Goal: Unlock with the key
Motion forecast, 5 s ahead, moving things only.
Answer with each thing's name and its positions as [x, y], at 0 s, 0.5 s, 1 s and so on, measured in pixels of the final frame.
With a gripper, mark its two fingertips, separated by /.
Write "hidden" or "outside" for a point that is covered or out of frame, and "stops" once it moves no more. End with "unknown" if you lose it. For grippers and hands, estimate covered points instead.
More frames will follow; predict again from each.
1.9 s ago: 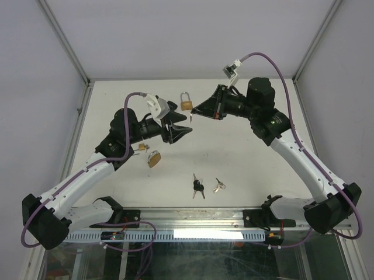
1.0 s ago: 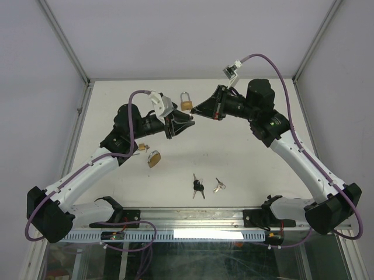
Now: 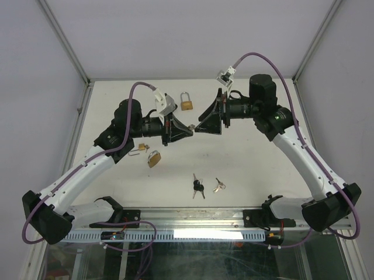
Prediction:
silver keys on a ring: [192, 128] [190, 133] [189, 137] [190, 136] [194, 131] [196, 125] [196, 121] stops
robot's left gripper: [193, 132]/[193, 133] [191, 138]/[191, 139] [191, 140]/[191, 141] [191, 142]/[191, 143] [186, 134]/[189, 149] [188, 121]/[189, 127] [190, 119]/[191, 124] [191, 118]/[191, 124] [192, 119]/[192, 122] [193, 118]/[193, 119] [189, 115]/[189, 117]
robot's right gripper: [195, 129]/[198, 119] [190, 136]/[189, 129] [187, 137]/[186, 133] [187, 136]/[187, 136] [193, 125]/[193, 125] [197, 115]/[197, 114] stops

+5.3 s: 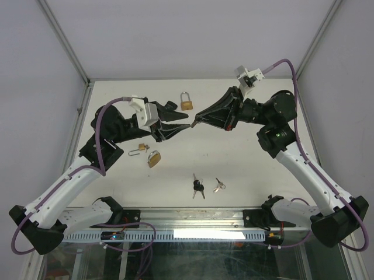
robot's left gripper: [189, 116]/[191, 124] [193, 121]/[194, 131] [197, 122]/[198, 129] [197, 124]/[198, 128] [196, 124]/[196, 125] [191, 127]/[192, 127] [192, 128]/[192, 129] [187, 120]/[190, 134] [189, 115]/[189, 126] [194, 116]/[194, 122] [195, 117]/[195, 121]
robot's right gripper: [196, 115]/[196, 115] [197, 115]/[197, 115] [196, 115]/[196, 115] [196, 115]/[196, 115] [196, 126]/[197, 113] [195, 126]/[197, 114] [191, 126]/[191, 125] [198, 123]/[198, 122] [200, 121]/[200, 120] stops

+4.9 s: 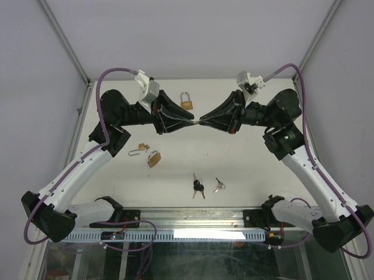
silver keys on a ring: [200, 122] [202, 119] [202, 118] [202, 117] [202, 116] [202, 118] [200, 122] [199, 125] [199, 129] stops
robot's left gripper: [194, 117]/[194, 122] [195, 119]/[194, 124] [196, 115]/[196, 121] [199, 114]/[199, 118] [199, 114]/[199, 115] [200, 116]/[200, 117] [198, 121]/[198, 121] [196, 125]/[196, 126] [193, 128]/[193, 129] stops
robot's right gripper: [200, 119]/[200, 118] [202, 115]/[202, 115] [202, 116]/[202, 115] [202, 117]/[202, 116] [202, 116]/[202, 115] [201, 117]/[201, 116] [200, 124]/[200, 121] [200, 135]/[201, 118] [198, 130]/[199, 120] [200, 137]/[199, 125] [201, 138]/[200, 132]

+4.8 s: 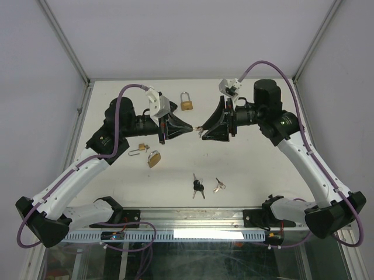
silver keys on a ring: [199, 130] [200, 128] [200, 127] [200, 127] [199, 127] [200, 118] [202, 113] [201, 111] [200, 111] [199, 116] [198, 123]
robot's left gripper: [193, 128]/[193, 129] [193, 125]/[193, 126] [193, 125]/[193, 126] [193, 125]/[193, 126] [193, 124]/[193, 124] [183, 106]/[193, 122] [191, 115]/[194, 131] [194, 111]/[196, 118] [198, 112]/[198, 115] [198, 112]/[198, 112] [193, 126]/[193, 126]
robot's right gripper: [202, 137]/[202, 128] [200, 137]/[199, 133] [200, 136]/[200, 130] [200, 133]/[200, 129] [199, 130]/[199, 130] [199, 115]/[199, 115] [203, 112]/[203, 112] [202, 110]/[202, 110] [202, 109]/[202, 109] [201, 109]/[201, 111] [201, 112]/[210, 122]

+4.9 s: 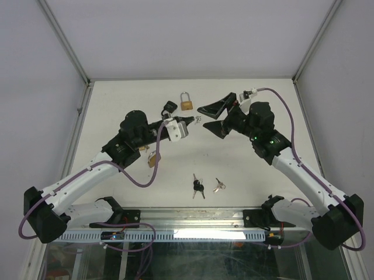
silver keys on a ring: [198, 120] [198, 132] [196, 134] [196, 135] [195, 135] [198, 137] [200, 139] [201, 142] [201, 142] [202, 138] [209, 119]
large brass padlock: [154, 159] [154, 159] [154, 159] [154, 159] [154, 159] [154, 159] [154, 159] [154, 159] [155, 159] [159, 153] [181, 108]
robot's left gripper: [194, 118]/[194, 119] [193, 136]/[193, 137] [192, 131]/[192, 131] [192, 130]/[193, 131] [192, 131]/[193, 132] [178, 120]/[185, 136] [152, 136]/[165, 152] [152, 148]/[162, 163] [150, 152]/[157, 162] [158, 160]/[160, 162] [186, 105]/[186, 108]
robot's right gripper: [199, 109]/[204, 123] [201, 131]/[204, 115] [196, 139]/[194, 131] [194, 138]/[193, 131] [193, 133]/[193, 133] [197, 135]/[197, 135] [200, 140]/[200, 139] [200, 141]/[200, 141] [200, 141]/[200, 141] [201, 139]/[201, 139] [209, 116]/[209, 116]

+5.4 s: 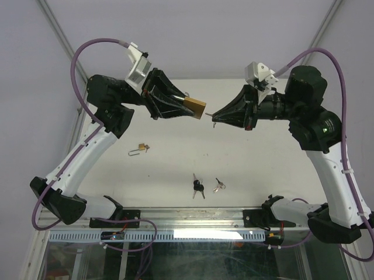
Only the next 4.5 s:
robot's left gripper: [196, 106]/[195, 110] [198, 105]/[196, 109] [198, 104]/[197, 108] [199, 104]/[197, 108] [200, 105]/[198, 109] [205, 107]/[205, 111] [202, 105]/[202, 108] [200, 107]/[200, 111] stops
robot's right gripper: [212, 117]/[212, 116] [215, 117]/[215, 117] [211, 114]/[211, 114] [211, 112]/[211, 112] [210, 112]/[210, 112] [210, 110]/[210, 110] [216, 128]/[219, 102] [217, 112]/[218, 104] [213, 113]/[213, 108] [209, 111]/[209, 110]

